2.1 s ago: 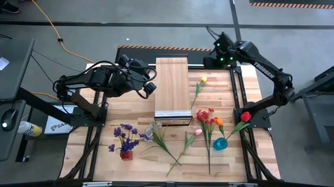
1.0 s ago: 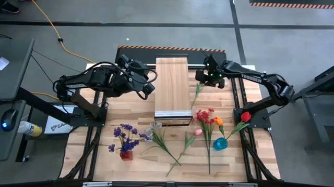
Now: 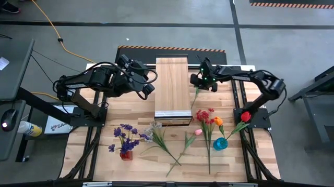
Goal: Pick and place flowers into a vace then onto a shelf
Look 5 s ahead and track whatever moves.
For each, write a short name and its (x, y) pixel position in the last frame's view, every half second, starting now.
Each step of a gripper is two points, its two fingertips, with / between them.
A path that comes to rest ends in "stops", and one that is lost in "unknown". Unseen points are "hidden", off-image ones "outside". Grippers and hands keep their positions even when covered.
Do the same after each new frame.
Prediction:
yellow tulip: (199, 89) (199, 89) (199, 89) (199, 90) (198, 91) (198, 92) (202, 83) (206, 71) (211, 60) (222, 56) (234, 56)
robot's right gripper: (193, 85)/(197, 87) (196, 86)/(200, 87) (198, 84)/(202, 85) (196, 86)/(200, 87) (195, 87)/(199, 88) (197, 87)/(198, 87) (196, 81)/(196, 81) (199, 68)/(199, 68) (212, 51)/(212, 51) (227, 41)/(227, 41) (235, 51)/(235, 51)

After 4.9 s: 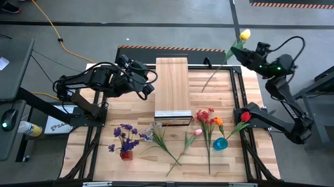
yellow tulip: (232, 52) (245, 69) (258, 86) (267, 103) (267, 118) (268, 132) (264, 131) (260, 130) (259, 127) (260, 124) (254, 123)
robot's right gripper: (233, 48)/(232, 48) (255, 71)/(255, 71) (266, 93)/(266, 93) (265, 107)/(265, 107) (273, 123)/(273, 123) (261, 136)/(261, 136) (254, 134)/(254, 134) (249, 131)/(249, 130) (254, 131)/(254, 131) (253, 125)/(253, 125) (248, 124)/(248, 124)

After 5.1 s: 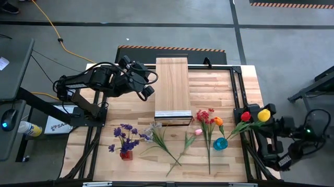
yellow tulip: (253, 123) (249, 121) (249, 119) (249, 117) (253, 115) (257, 113) (264, 113) (267, 108) (272, 109) (269, 111) (260, 112)
robot's right gripper: (246, 125)/(246, 125) (243, 123)/(243, 123) (243, 123)/(243, 123) (243, 119)/(243, 119) (248, 118)/(248, 118) (255, 118)/(255, 118) (262, 119)/(262, 119) (261, 113)/(261, 113) (267, 113)/(267, 113) (267, 116)/(267, 116) (253, 114)/(253, 114)

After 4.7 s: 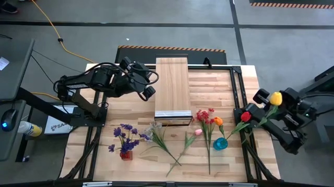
yellow tulip: (267, 112) (256, 111) (246, 111) (241, 110) (235, 109) (233, 112) (230, 115) (229, 118) (229, 118) (229, 121) (226, 126)
red tulip: (240, 125) (240, 125) (240, 125) (240, 125) (240, 125) (239, 127) (238, 128) (239, 130) (239, 131) stops
robot's right gripper: (264, 117)/(264, 117) (248, 112)/(248, 112) (246, 114)/(246, 114) (234, 108)/(234, 108) (234, 112)/(234, 112) (229, 116)/(229, 116) (228, 118)/(228, 118) (228, 122)/(228, 122) (228, 123)/(227, 122) (229, 124)/(227, 123) (227, 126)/(223, 124)

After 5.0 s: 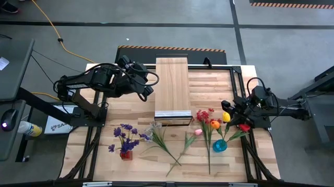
robot's right gripper: (227, 126)/(223, 124) (233, 128)/(228, 126) (232, 129)/(227, 127) (229, 130)/(226, 128) (231, 131)/(227, 130) (232, 132)/(228, 130) (233, 133)/(229, 131) (233, 133)/(229, 131) (231, 129)/(227, 128) (231, 129)/(228, 128) (229, 124)/(225, 122)

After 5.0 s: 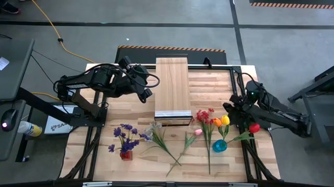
robot's left gripper: (145, 68)/(149, 74) (145, 68)/(148, 74) (145, 68)/(148, 74) (146, 68)/(149, 74) (151, 71)/(153, 77) (157, 104)/(157, 112) (162, 138)/(162, 146) (172, 152)/(173, 159) (184, 135)/(186, 141) (188, 140)/(190, 145) (187, 138)/(189, 143)
robot's right gripper: (229, 124)/(225, 122) (229, 111)/(226, 108) (244, 109)/(239, 105) (278, 110)/(273, 104) (300, 112)/(295, 104) (302, 105)/(298, 98) (299, 105)/(295, 98) (286, 104)/(281, 97) (285, 110)/(279, 104) stops

